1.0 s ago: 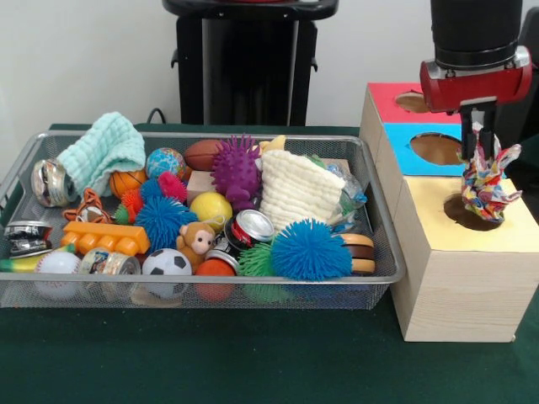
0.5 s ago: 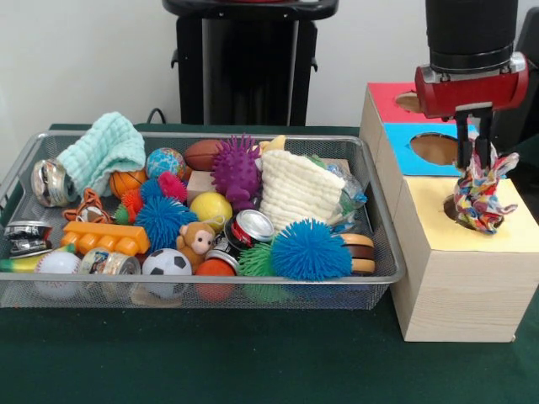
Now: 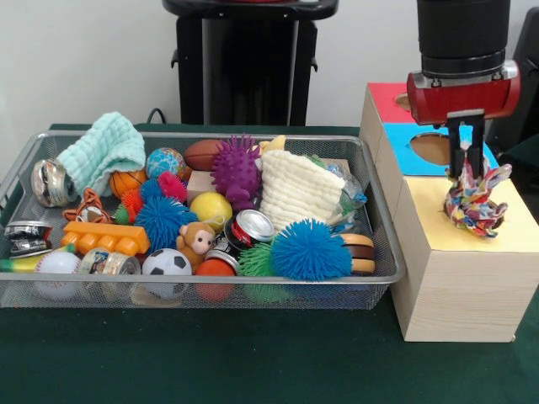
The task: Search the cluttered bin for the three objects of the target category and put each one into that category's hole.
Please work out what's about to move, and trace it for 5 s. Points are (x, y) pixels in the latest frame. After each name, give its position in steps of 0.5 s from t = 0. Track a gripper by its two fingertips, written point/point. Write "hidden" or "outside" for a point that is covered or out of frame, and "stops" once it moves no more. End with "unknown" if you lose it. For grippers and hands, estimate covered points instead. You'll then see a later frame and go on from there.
gripper: (460, 177)/(460, 177) (471, 179)/(434, 183) (461, 174)/(424, 177) (441, 172)/(441, 172) (446, 171)/(446, 171) (455, 171)/(455, 171) (456, 173)/(456, 173) (452, 188)/(452, 188) (457, 197)/(457, 197) (467, 198)/(467, 198) (465, 202)/(465, 202)

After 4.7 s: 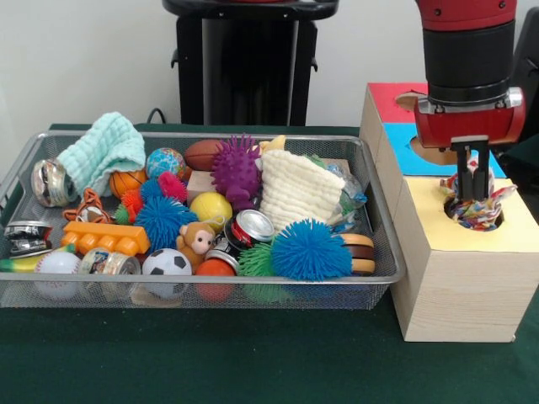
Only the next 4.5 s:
crumpled multicoloured wrapper: (478, 199) (477, 206) (477, 211) (477, 217) (476, 227) hidden hidden (472, 242) stops
gripper: (467, 199)/(467, 199) (459, 205)/(459, 205) (453, 212)/(453, 212) (453, 227)/(453, 227) (453, 245)/(453, 245) (451, 259)/(451, 259) (452, 260)/(452, 260) (452, 247)/(452, 247) (448, 227)/(448, 227) (449, 237)/(449, 237)

